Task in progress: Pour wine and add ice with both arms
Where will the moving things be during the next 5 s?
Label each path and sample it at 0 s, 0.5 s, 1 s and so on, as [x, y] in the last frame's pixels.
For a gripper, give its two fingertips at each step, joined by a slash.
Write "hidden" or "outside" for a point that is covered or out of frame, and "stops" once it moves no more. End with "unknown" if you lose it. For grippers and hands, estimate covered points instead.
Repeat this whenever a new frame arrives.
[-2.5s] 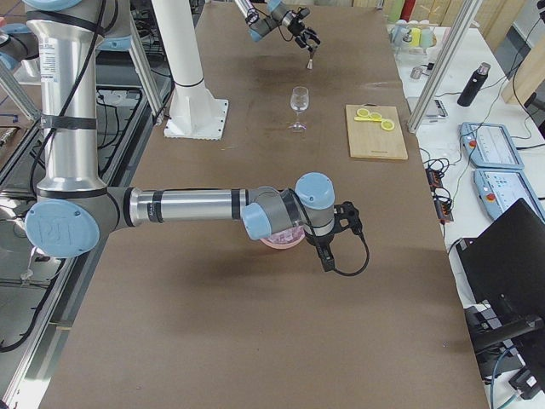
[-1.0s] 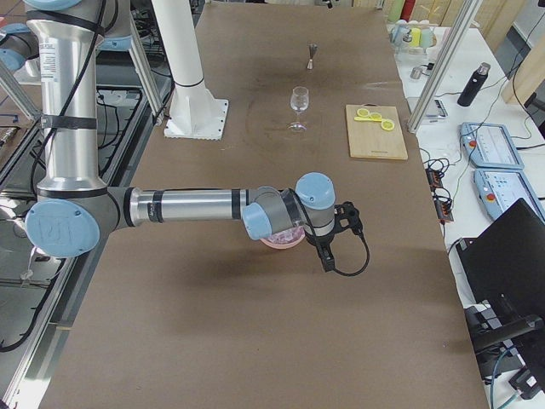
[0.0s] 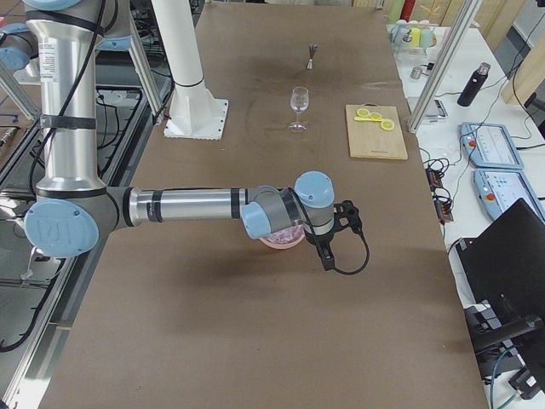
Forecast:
clear ice cube: hidden hidden [274, 228] [274, 228] [274, 228] [274, 228] [274, 228] [274, 228] [276, 224] [280, 216] [284, 203]
robot's right gripper: [317, 240]/[327, 266] [320, 230]/[329, 256] [319, 207]/[324, 233] [298, 191]/[298, 215] [288, 196]/[286, 217] [287, 210]/[285, 230] [284, 213]/[283, 229] [281, 214]/[279, 229] [279, 218]/[278, 227] [280, 213]/[280, 219] [293, 195]/[293, 201]

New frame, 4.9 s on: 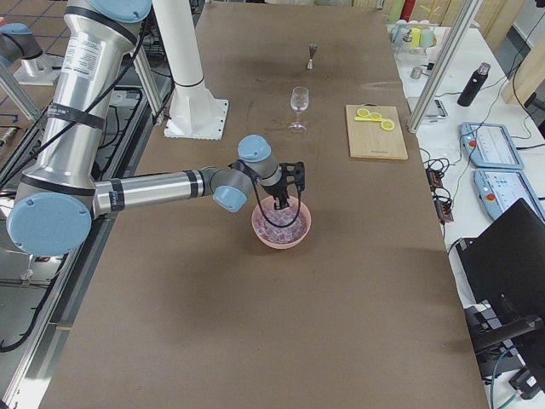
clear ice cube: [283, 209] [292, 170] [302, 132] [308, 100] [304, 90] [301, 84] [301, 86] [301, 90] [300, 99] [300, 107] [300, 107]
robot's right gripper: [290, 199]/[290, 204] [318, 162]/[318, 167] [318, 119]/[318, 123] [304, 100]/[304, 103] [297, 88]/[297, 91] [299, 85]/[299, 88] [300, 88]/[299, 91] [299, 87]/[299, 92] [298, 80]/[297, 92] [306, 77]/[305, 90] [325, 96]/[327, 110]

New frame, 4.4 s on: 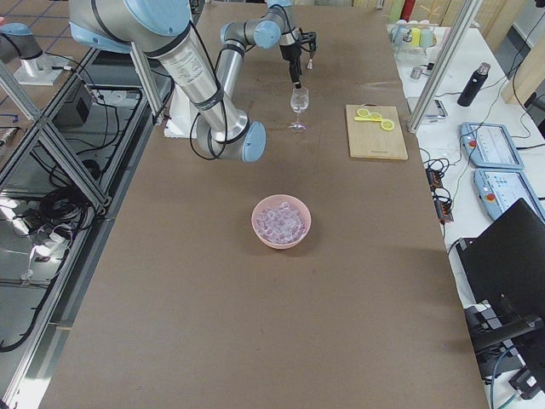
robot's left gripper: outside outside outside/[298, 3] stops
robot's right gripper: [302, 77]/[301, 89] [321, 89]/[322, 103] [335, 122]/[341, 138] [336, 168]/[346, 188] [313, 228]/[323, 253] [275, 276]/[278, 305] [272, 274]/[273, 304] [273, 268]/[274, 299] [279, 265]/[280, 295] [285, 269]/[286, 299] [289, 263]/[292, 293]

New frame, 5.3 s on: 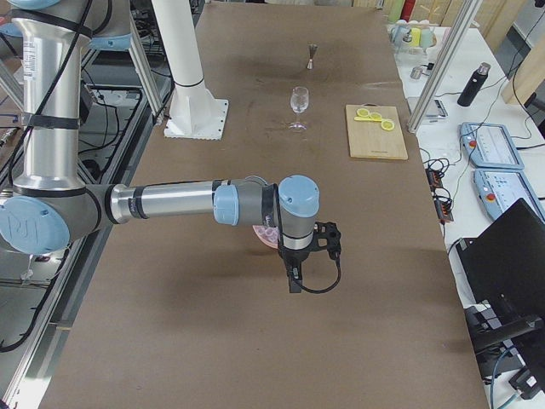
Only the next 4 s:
robot's right gripper: [290, 260]/[293, 289] [290, 258]/[293, 288] [290, 255]/[293, 285] [290, 254]/[293, 283] [290, 253]/[293, 283] [290, 253]/[293, 283] [290, 253]/[293, 283] [290, 252]/[293, 282] [291, 248]/[295, 278]

